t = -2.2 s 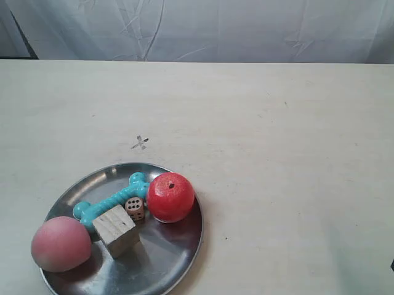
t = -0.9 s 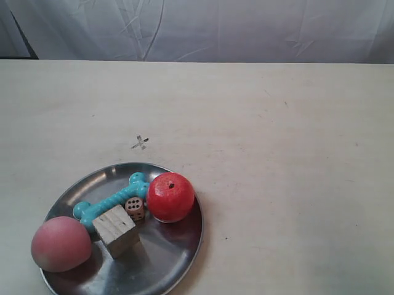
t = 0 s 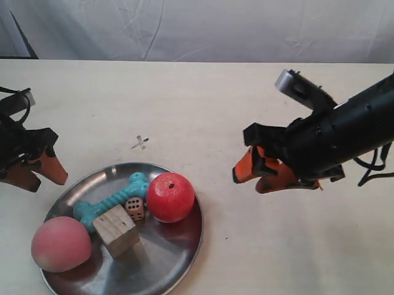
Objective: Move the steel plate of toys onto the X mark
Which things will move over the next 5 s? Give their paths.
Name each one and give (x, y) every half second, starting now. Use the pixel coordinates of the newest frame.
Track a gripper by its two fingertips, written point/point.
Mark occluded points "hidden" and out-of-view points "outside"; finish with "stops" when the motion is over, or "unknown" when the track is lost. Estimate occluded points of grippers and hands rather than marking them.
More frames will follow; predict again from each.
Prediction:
steel plate of toys: (122, 232) (122, 232) (122, 232) (122, 232) (122, 232) (122, 232) (122, 232) (121, 233) (118, 234) (114, 236) (111, 238)
robot's left gripper: (39, 190)/(65, 183) (60, 173)/(81, 170) (75, 190)/(95, 192) (75, 190)/(95, 192) (74, 189)/(94, 190) (79, 190)/(98, 194) (79, 190)/(98, 194) (79, 194)/(85, 195) (80, 196)/(85, 197) (68, 200)/(74, 201) (61, 197)/(66, 198)
robot's right gripper: (230, 180)/(258, 189) (175, 262)/(209, 274) (169, 275)/(203, 290) (178, 270)/(210, 287) (166, 263)/(198, 280) (165, 260)/(196, 279) (161, 265)/(192, 283) (177, 274)/(181, 277) (177, 274)/(181, 277) (178, 275)/(182, 277) (178, 268)/(181, 270)

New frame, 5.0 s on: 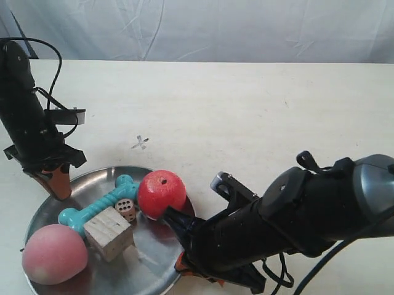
steel plate of toys: (111, 238) (114, 225) (118, 211) (123, 189) (128, 166) (132, 144) (137, 149) (142, 154) (145, 154) (148, 155) (148, 157)
robot's left gripper: (61, 197)/(66, 198) (62, 186)/(67, 186) (71, 166)/(76, 168) (73, 157)/(78, 158) (76, 132)/(81, 134) (86, 117)/(90, 119) (91, 118)/(95, 119) (96, 131)/(100, 133) (98, 134)/(102, 134) (97, 134)/(107, 136) (92, 133)/(114, 137)
robot's right gripper: (178, 268)/(181, 270) (179, 254)/(182, 256) (183, 237)/(186, 239) (185, 219)/(188, 221) (191, 179)/(193, 181) (193, 154)/(195, 155) (195, 155)/(196, 157) (201, 163)/(202, 164) (197, 154)/(212, 165) (192, 154)/(212, 167) (201, 155)/(221, 168)

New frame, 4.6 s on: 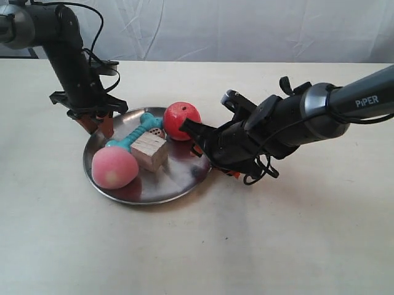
robot's left gripper: (96, 134)/(112, 137) (89, 126)/(110, 131) (87, 26)/(87, 26) (43, 150)/(44, 150) (43, 151)/(44, 151) (43, 151)/(44, 151) (43, 151)/(44, 151) (43, 151)/(44, 151) (16, 145)/(17, 145) outside outside
robot's right gripper: (192, 155)/(212, 167) (206, 150)/(226, 161) (274, 74)/(274, 74) (319, 157)/(319, 157) (356, 129)/(356, 129) outside outside outside stops

